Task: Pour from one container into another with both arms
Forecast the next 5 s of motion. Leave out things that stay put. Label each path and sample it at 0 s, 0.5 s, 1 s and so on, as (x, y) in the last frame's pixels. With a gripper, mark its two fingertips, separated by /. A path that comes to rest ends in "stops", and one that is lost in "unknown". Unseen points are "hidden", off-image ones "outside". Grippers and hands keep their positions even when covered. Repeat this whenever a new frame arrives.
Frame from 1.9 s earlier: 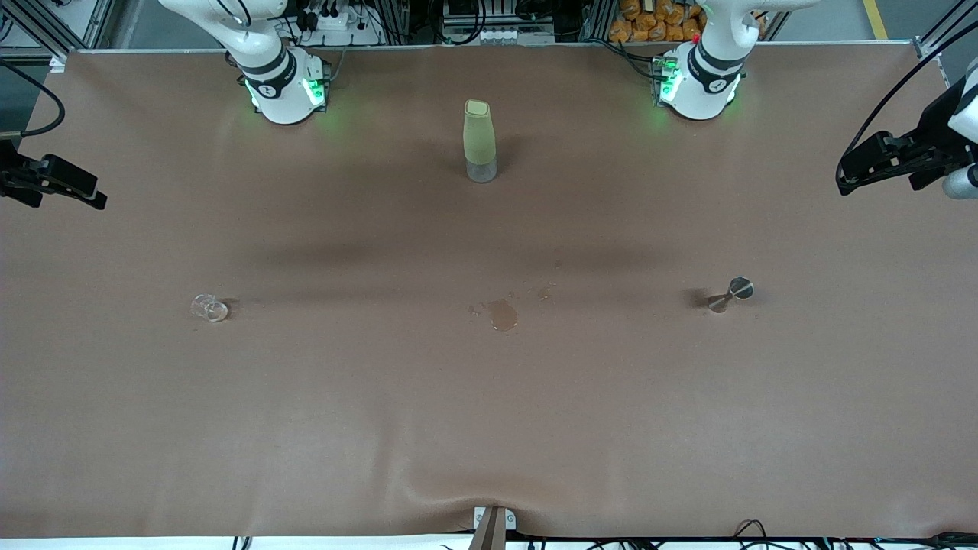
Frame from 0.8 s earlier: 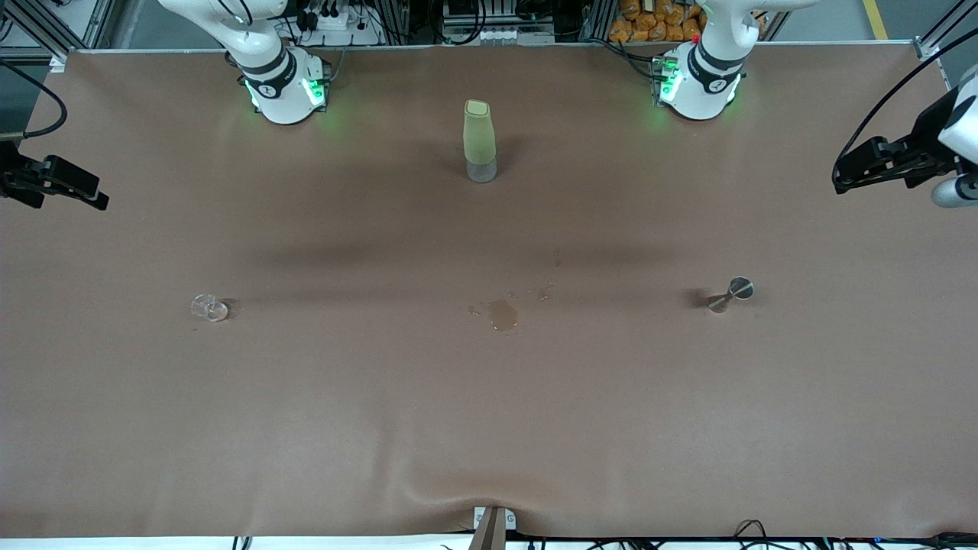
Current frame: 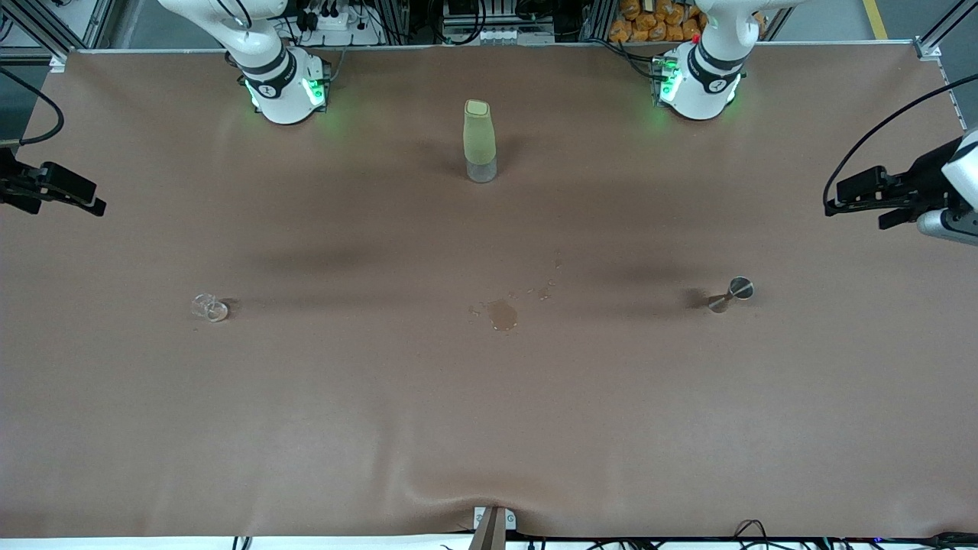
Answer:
robot's left gripper: (827, 213)/(875, 225) (831, 210)/(864, 230) (855, 189)/(879, 216) (844, 195)/(861, 228) (812, 212)/(817, 250) (783, 244)/(787, 286) (757, 260)/(762, 302) (751, 276)/(757, 312) (737, 282)/(742, 315) (727, 283)/(731, 312) (725, 286)/(729, 311)
robot's right gripper: (40, 209)/(101, 211) (29, 207)/(94, 191) outside/(51, 170) outside outside (44, 277)/(58, 229) (109, 309)/(122, 267) (144, 320)/(161, 283) (181, 323)/(198, 287) (192, 324)/(210, 289) (207, 328)/(224, 293)

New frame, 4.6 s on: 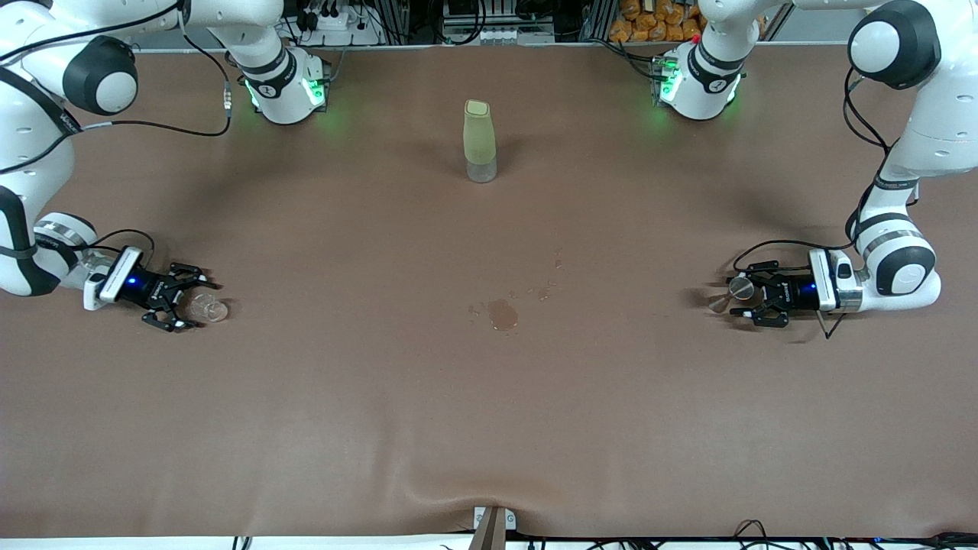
small clear glass: (209, 309) (213, 308) (217, 307) (224, 307) (240, 309) (232, 305) (224, 275) (219, 245) (248, 234) (296, 232) (357, 233)
metal jigger: (730, 295) (730, 295) (730, 295) (730, 295) (730, 295) (719, 294) (675, 299) (628, 304) (549, 299) (504, 297) (479, 296)
robot's left gripper: (726, 283)/(730, 312) (725, 286)/(728, 311) (723, 289)/(726, 310) (721, 289)/(724, 310) (720, 293)/(722, 307) (720, 295)/(721, 303) (686, 299)/(686, 308) (618, 303)/(617, 312) (536, 297)/(535, 307) (496, 293)/(494, 303) (473, 290)/(472, 300)
robot's right gripper: (195, 325)/(213, 289) (212, 330)/(229, 294) (226, 332)/(240, 299) (245, 320)/(249, 310) (267, 320)/(269, 312) (261, 317)/(262, 309) (254, 283)/(255, 274) (256, 250)/(256, 240) (284, 234)/(284, 224) (334, 235)/(334, 225) (390, 240)/(391, 230)

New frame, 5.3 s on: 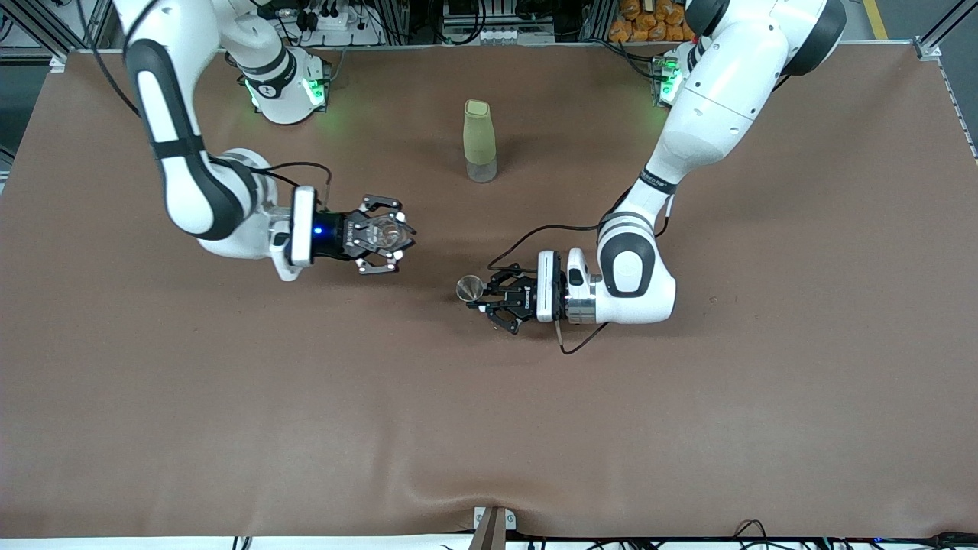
small clear glass: (391, 235) (423, 241) (450, 246) (469, 247) (472, 249) (470, 252) (469, 255) stops
robot's right gripper: (425, 241)/(426, 231) (463, 246)/(464, 237) (485, 256)/(486, 246) (505, 257)/(507, 247) stops

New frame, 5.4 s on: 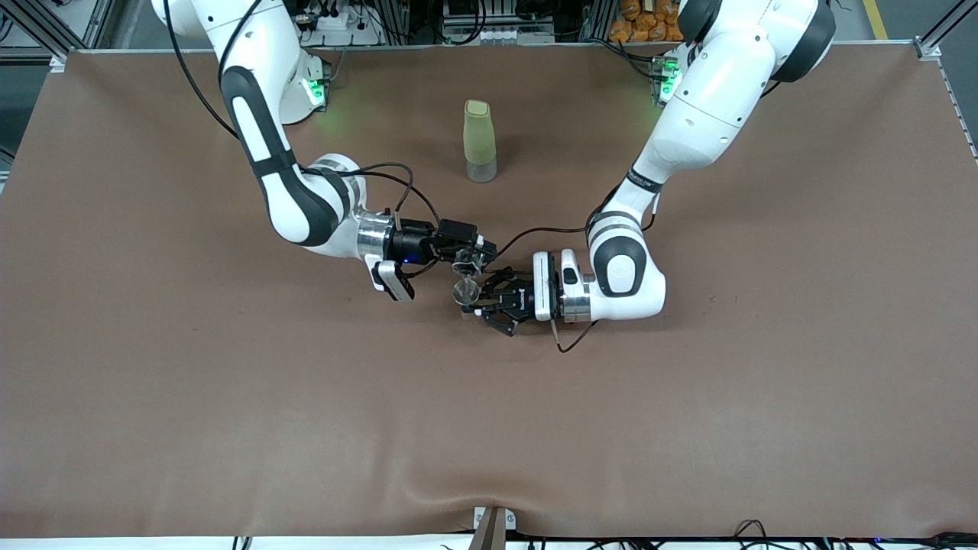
small clear glass: (468, 263) (467, 266) (464, 269) (459, 270) (461, 266) (412, 270) (315, 273) (241, 263) (202, 257) (225, 271) (233, 286)
metal jigger: (466, 299) (467, 299) (468, 299) (468, 299) (469, 301) (482, 312) (532, 323) (607, 320) (674, 313) (709, 301) (719, 294)
robot's left gripper: (460, 298)/(460, 308) (460, 299)/(460, 309) (461, 299)/(461, 309) (461, 299)/(461, 309) (462, 300)/(462, 310) (472, 309)/(472, 319) (519, 323)/(519, 333) (597, 325)/(597, 335) (670, 309)/(670, 318) (702, 297)/(701, 306) (709, 290)/(708, 299)
robot's right gripper: (507, 256)/(506, 251) (507, 255)/(506, 252) (501, 262)/(499, 260) (498, 264)/(496, 263) (501, 257)/(499, 255) (460, 267)/(459, 258) (352, 275)/(351, 265) (266, 264)/(265, 255) (234, 262)/(235, 254) (256, 274)/(256, 267) (258, 298)/(259, 291)

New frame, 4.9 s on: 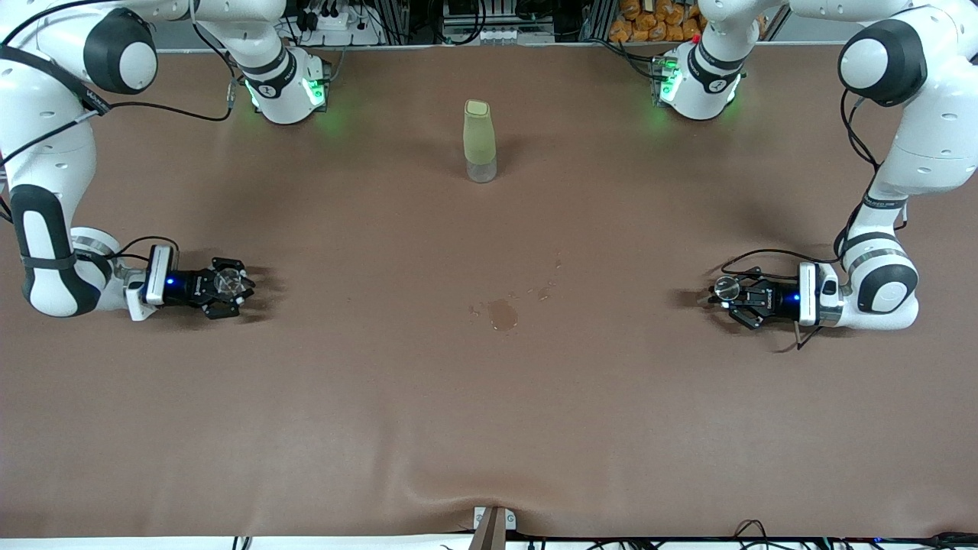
small clear glass: (231, 284) (238, 291) (244, 298) stops
robot's left gripper: (708, 291)/(708, 301) (711, 288)/(711, 297) (714, 287)/(714, 296) (718, 277)/(716, 306) (734, 266)/(730, 305) (786, 268)/(786, 309) (818, 270)/(818, 309) (848, 268)/(854, 305) (841, 257)/(865, 285) (813, 249)/(857, 265) (797, 242)/(851, 253)
robot's right gripper: (258, 291)/(259, 284) (267, 304)/(268, 297) (270, 305)/(271, 299) (268, 310)/(270, 301) (262, 320)/(267, 291) (248, 320)/(253, 282) (200, 293)/(198, 253) (124, 257)/(130, 220) (62, 210)/(84, 182) (40, 174)/(87, 161) (61, 172)/(120, 167)

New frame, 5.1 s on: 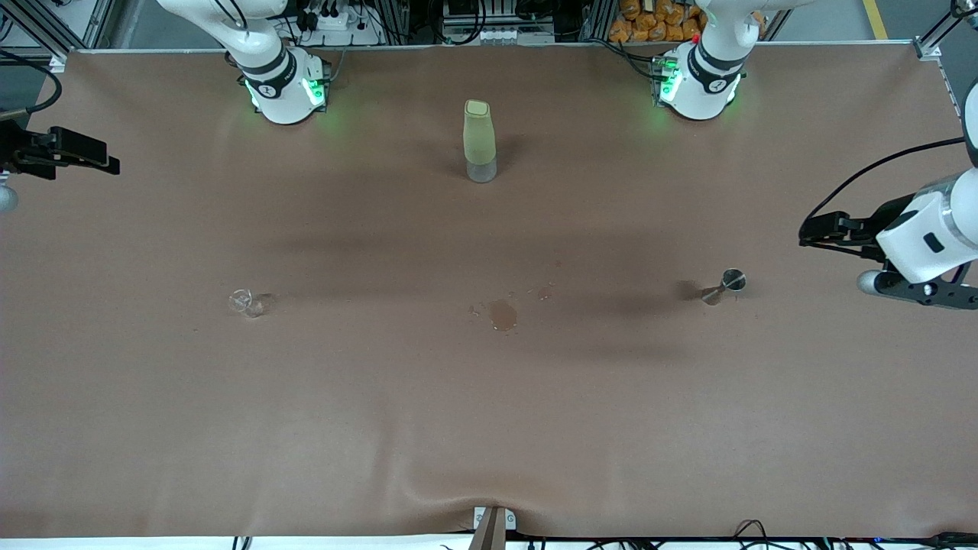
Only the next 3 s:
robot's left gripper: (804, 241)/(860, 252) (827, 243)/(888, 251) (824, 210)/(889, 210) (831, 178)/(897, 177) (833, 175)/(900, 173) (827, 163)/(894, 160) (827, 165)/(890, 160)
robot's right gripper: (58, 173)/(118, 168) (31, 186)/(92, 185) (27, 173)/(89, 172) (32, 175)/(93, 174) stops

